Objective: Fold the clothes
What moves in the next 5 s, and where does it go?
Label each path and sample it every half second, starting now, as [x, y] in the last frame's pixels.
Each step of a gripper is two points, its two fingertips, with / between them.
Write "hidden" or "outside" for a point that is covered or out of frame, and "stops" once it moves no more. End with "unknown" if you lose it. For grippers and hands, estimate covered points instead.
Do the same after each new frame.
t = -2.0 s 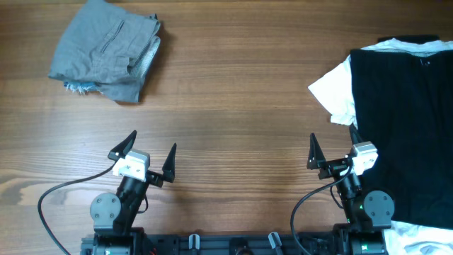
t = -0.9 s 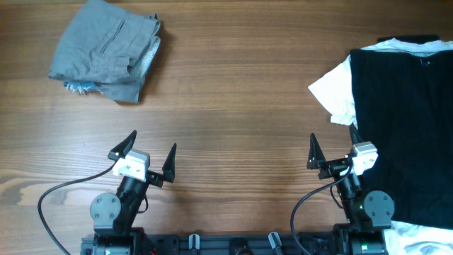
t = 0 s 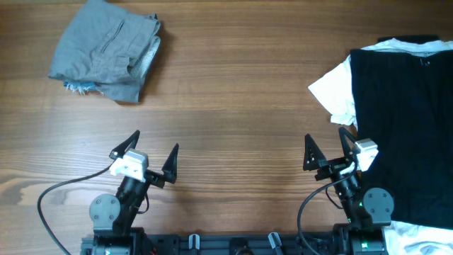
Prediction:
black shorts: [414, 136] [414, 136] [414, 136] [414, 136] [414, 136] [418, 126] [333, 119] [320, 126] [320, 126] [310, 124] [279, 118]
robot's left gripper: [140, 131]/[176, 144] [137, 130]/[171, 132] [148, 126]/[179, 125] [149, 126]/[179, 124] [149, 126]/[179, 124] [148, 124]/[179, 123] [116, 89]/[157, 93] [164, 73]/[193, 81] [246, 86]/[261, 100] [244, 96]/[246, 97] [195, 82]/[204, 83]
robot's right gripper: [308, 136]/[339, 129] [311, 97]/[345, 101] [361, 51]/[391, 65] [356, 72]/[366, 77] [354, 70]/[363, 73] [384, 44]/[385, 44] [202, 107]/[218, 92] [295, 62]/[324, 65] [307, 75]/[335, 83] [306, 80]/[333, 88] [306, 79]/[332, 87]

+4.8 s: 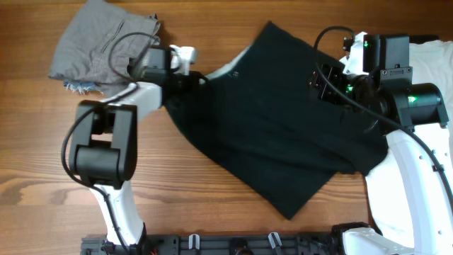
black shorts: [279, 118] [278, 118] [278, 118] [253, 112] [223, 105] [220, 103] stops
robot's left gripper: [199, 80]/[208, 82] [201, 88]/[211, 89] [235, 85]/[241, 90] [172, 76]/[176, 76] [147, 82]/[160, 80] [180, 83]/[192, 83] [178, 89]/[196, 88] [177, 89]/[197, 88] [177, 89]/[197, 88] [167, 85]/[190, 84] [140, 104]/[168, 100]
robot's right gripper: [306, 79]/[332, 87] [306, 80]/[333, 88] [305, 81]/[332, 89] [301, 92]/[324, 100] [313, 94]/[322, 98] [324, 81]/[324, 81] [311, 50]/[311, 51] [318, 54]/[318, 54] [305, 61]/[305, 61] [311, 40]/[319, 46] [290, 122]/[312, 129]

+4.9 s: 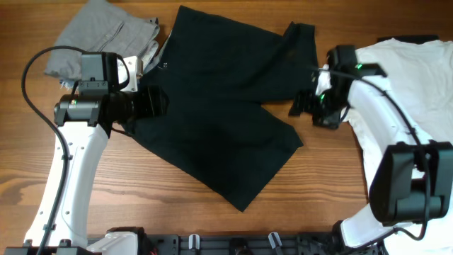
black shorts: [222, 101] [222, 102] [222, 102] [246, 99] [258, 98] [258, 98] [258, 98] [254, 102] [244, 97] [245, 93] [247, 89]
robot's left gripper: [141, 104]/[168, 100] [137, 99]/[167, 95] [136, 98]/[167, 93] [135, 99]/[167, 94] [146, 132]/[168, 128] [155, 142]/[167, 139] [162, 139]/[162, 139] [162, 143]/[162, 143] [143, 147]/[143, 147] [137, 144]/[137, 144] [151, 130]/[151, 130]
robot's right gripper: [291, 114]/[314, 122] [309, 125]/[310, 125] [282, 136]/[293, 138] [328, 106]/[341, 112] [318, 110]/[336, 121] [316, 125]/[333, 138] [311, 180]/[325, 194] [314, 192]/[315, 193] [336, 142]/[337, 143] [352, 103]/[353, 104] [340, 63]/[340, 63]

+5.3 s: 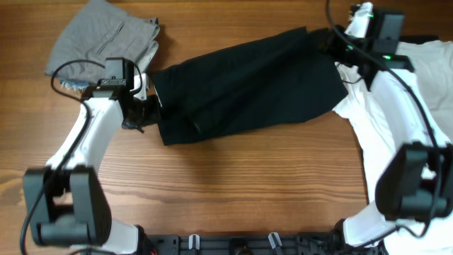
black shorts: [249, 86] [248, 86] [247, 87] [246, 88] [245, 88] [237, 96] [224, 108] [226, 117] [231, 120] stops
robot's left gripper: [155, 116]/[157, 116] [137, 110]/[167, 103] [143, 94]/[167, 91] [168, 104]/[185, 105] [155, 120]/[185, 121] [175, 139]/[176, 138] [136, 162]/[140, 160] [129, 150]/[135, 148] [119, 142]/[150, 130] [132, 139]/[157, 133] [158, 130]/[161, 129]
robot's right gripper: [315, 36]/[316, 37] [299, 47]/[310, 56] [306, 85]/[312, 90] [311, 98]/[315, 101] [323, 80]/[334, 85] [324, 84]/[336, 89] [304, 114]/[328, 122] [317, 148]/[317, 148] [321, 119]/[338, 129] [286, 115]/[293, 117] [285, 118]/[291, 120]

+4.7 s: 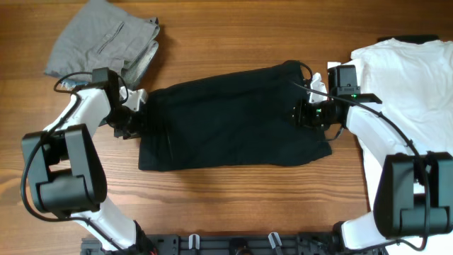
black shorts: [234, 120] [229, 124] [212, 111] [239, 115] [252, 116] [251, 115] [251, 114] [251, 113] [255, 112] [250, 107] [250, 106]
robot's left gripper: [148, 134]/[160, 131] [156, 137]/[156, 137] [177, 77]/[177, 77] [243, 97]/[243, 97] [243, 86]/[243, 86] [268, 109]/[287, 114] [213, 77]/[232, 78] [213, 117]/[224, 118] [218, 124]/[224, 123] [186, 62]/[197, 56] [209, 122]/[218, 120]
robot's right gripper: [285, 116]/[292, 118] [285, 115]/[291, 117] [299, 108]/[307, 111] [303, 111]/[307, 113] [297, 109]/[298, 109] [296, 108]/[296, 108] [312, 95]/[312, 95] [292, 108]/[292, 109] [294, 114]/[294, 114] [290, 96]/[290, 96] [297, 104]/[300, 105]

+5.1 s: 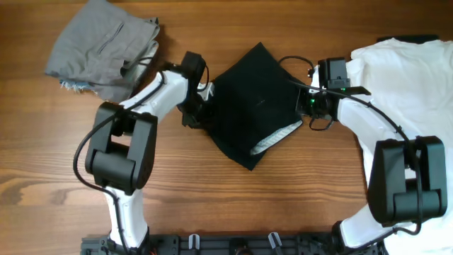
black shorts: [250, 106] [244, 96] [244, 96] [253, 95] [221, 76] [163, 36] [120, 24] [108, 33] [109, 33] [114, 33] [113, 35]
robot's left gripper: [215, 127]/[219, 126] [185, 88]/[191, 84] [189, 112]/[212, 98] [230, 103]/[243, 95] [226, 109]/[227, 109] outside [113, 16]/[116, 12] [77, 69]/[92, 43] [98, 46]/[119, 34] [108, 61]/[123, 52] [86, 68]/[130, 67]
robot's right gripper: [297, 105]/[300, 106] [289, 99]/[294, 100] [286, 107]/[289, 108] [286, 107]/[289, 107] [286, 112]/[290, 113] [291, 103]/[297, 104] [292, 112]/[297, 114] [291, 113]/[297, 114] [291, 112]/[298, 115] [292, 116]/[297, 119] [322, 92]/[349, 92]

